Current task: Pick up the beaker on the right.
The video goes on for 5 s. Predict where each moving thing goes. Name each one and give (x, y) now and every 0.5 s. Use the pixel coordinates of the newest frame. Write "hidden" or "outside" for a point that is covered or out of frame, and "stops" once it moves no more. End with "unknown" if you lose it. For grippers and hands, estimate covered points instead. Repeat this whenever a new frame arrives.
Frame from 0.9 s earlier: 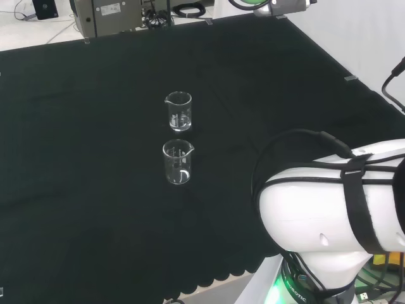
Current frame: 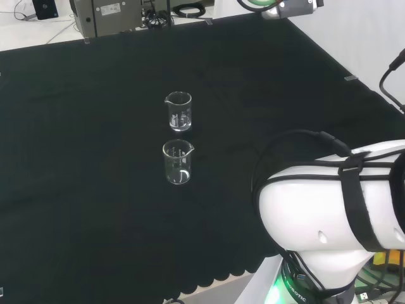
robot's hand: outside outside (226, 14) (220, 56) (221, 55) (203, 72) (185, 97) (189, 97) (183, 98) (181, 102) (177, 103)

